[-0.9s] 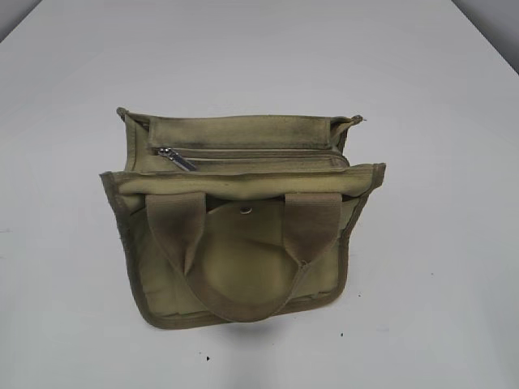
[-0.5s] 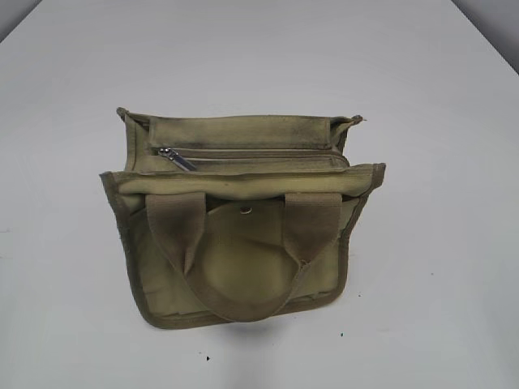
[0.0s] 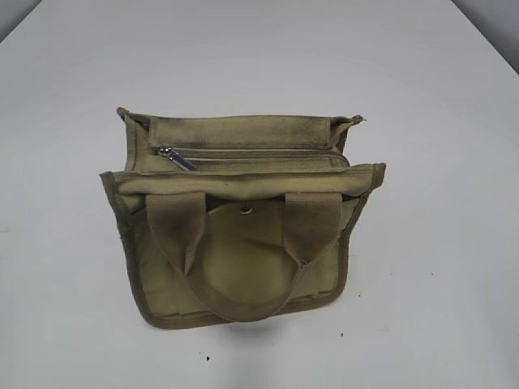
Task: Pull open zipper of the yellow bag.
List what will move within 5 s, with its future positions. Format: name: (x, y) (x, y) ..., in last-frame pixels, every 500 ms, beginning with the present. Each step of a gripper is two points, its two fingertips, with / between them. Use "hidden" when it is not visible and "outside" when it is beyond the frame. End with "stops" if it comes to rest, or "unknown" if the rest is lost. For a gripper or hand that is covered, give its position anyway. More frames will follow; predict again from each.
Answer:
yellow canvas bag: (240, 216) (240, 216) (240, 216) (240, 216) (242, 215) (243, 214) (244, 215) (245, 216) (250, 211) (250, 211) (242, 214)
robot's left gripper: outside outside outside (97, 150)/(118, 123) (152, 143)/(175, 121) (174, 129)/(176, 127) (177, 122)/(178, 121) (177, 125)/(178, 124) (179, 123)/(180, 122) (179, 123)/(180, 121) (158, 110)/(174, 96)
robot's right gripper: outside outside outside (517, 158)/outside (330, 93)/(359, 64) (176, 131)/(198, 95) (175, 162)/(190, 127) (193, 164)/(194, 162) (258, 151)/(258, 151) (390, 138)/(390, 138) (380, 113)/(404, 103)

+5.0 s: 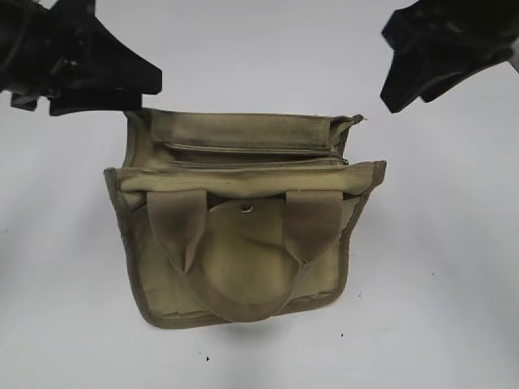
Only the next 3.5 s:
robot's left gripper: (151, 105)/(169, 90) outside outside stops
robot's right gripper: (389, 110)/(416, 98) outside outside outside stops

